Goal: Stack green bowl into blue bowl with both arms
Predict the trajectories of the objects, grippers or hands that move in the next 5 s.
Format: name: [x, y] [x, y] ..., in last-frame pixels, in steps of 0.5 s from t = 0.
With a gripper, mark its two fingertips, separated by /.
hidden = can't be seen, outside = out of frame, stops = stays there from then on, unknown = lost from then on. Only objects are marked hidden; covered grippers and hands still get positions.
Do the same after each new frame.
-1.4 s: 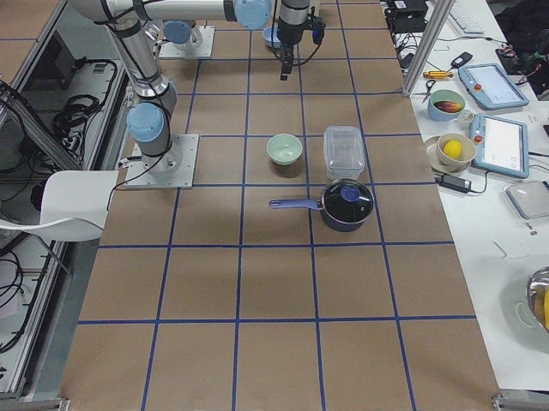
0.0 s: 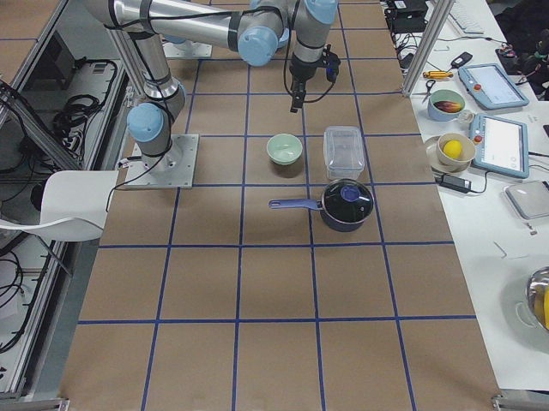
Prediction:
green bowl: [284, 149] [284, 149] [284, 149] [284, 149] [287, 147] [292, 143] [299, 134] [306, 124] [309, 106] [307, 82] [305, 67]
blue bowl: [276, 37] [276, 37] [277, 37] [277, 38] [283, 48] [294, 64] hidden hidden hidden hidden [299, 85]
left gripper: outside [274, 45]/[274, 39] [275, 46]/[275, 42] [277, 47]/[277, 44] [284, 57]/[284, 55] [296, 73]/[296, 71] [300, 77]/[300, 74] [302, 80]/[302, 75] outside outside outside
right gripper: [293, 112]/[299, 107] [304, 150]/[310, 146] [300, 161]/[305, 157] [293, 168]/[297, 163] [293, 168]/[296, 163] [297, 162]/[300, 159] [303, 152]/[306, 150] [309, 142]/[312, 140] [312, 123]/[315, 120] [312, 97]/[314, 94] [311, 80]/[313, 78]

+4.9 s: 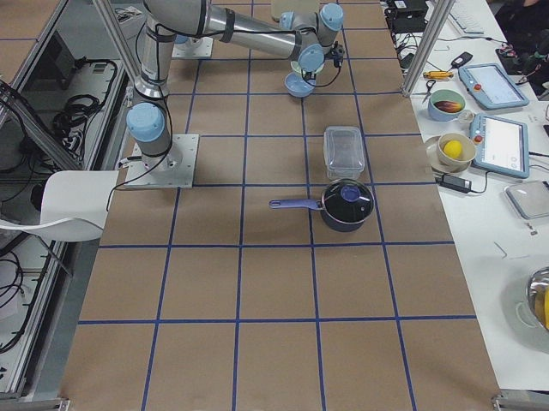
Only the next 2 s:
green bowl: [306, 64] [302, 73] [300, 79] stops
right gripper: [312, 78]/[314, 75] [308, 86]/[310, 84] [307, 90]/[311, 87] [306, 90]/[311, 86] [305, 87]/[310, 82]

